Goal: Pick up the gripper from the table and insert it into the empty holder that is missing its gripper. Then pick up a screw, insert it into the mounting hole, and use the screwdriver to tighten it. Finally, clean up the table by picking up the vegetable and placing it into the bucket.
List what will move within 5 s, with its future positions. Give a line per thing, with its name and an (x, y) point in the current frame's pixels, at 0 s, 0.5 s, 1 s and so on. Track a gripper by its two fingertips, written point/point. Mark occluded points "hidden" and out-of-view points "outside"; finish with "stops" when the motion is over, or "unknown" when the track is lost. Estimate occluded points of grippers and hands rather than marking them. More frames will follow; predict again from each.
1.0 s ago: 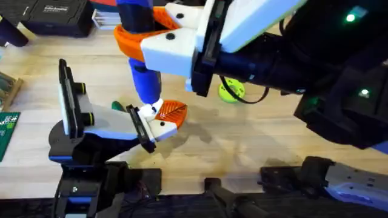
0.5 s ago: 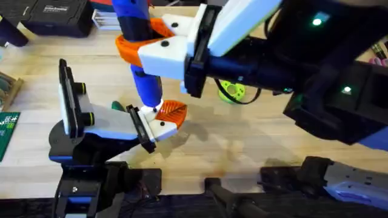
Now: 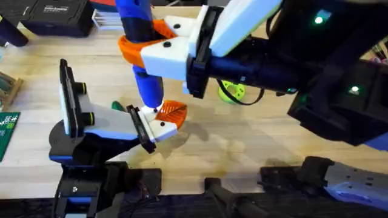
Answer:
blue electric screwdriver: (141, 39) (142, 41) (142, 42) (152, 19) (194, 15) (242, 41) (255, 58) stops
left gripper: (186, 105)/(187, 107) (186, 105)/(187, 107) (187, 107)/(189, 108) (186, 105)/(187, 107) (186, 105)/(187, 107) (186, 105)/(187, 107) (186, 105)/(187, 107) (180, 97)/(193, 115) (149, 83)/(177, 99) (115, 101)/(156, 94) (108, 121)/(142, 103)
right gripper: (119, 42)/(127, 30) (121, 44)/(129, 32) (120, 46)/(129, 34) (136, 14)/(144, 10) (186, 16)/(195, 9) (237, 47)/(247, 36) (249, 64)/(261, 50) (241, 55)/(266, 39) (241, 37)/(276, 30) (242, 30)/(280, 28) (241, 32)/(279, 29)

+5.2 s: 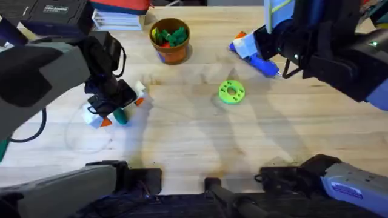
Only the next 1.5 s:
green toy cucumber: (119, 113) (121, 113) (141, 67) (161, 22)
left gripper: (111, 124)/(137, 105) (114, 117)/(127, 108) (134, 70)/(146, 61) (155, 23)/(166, 15)

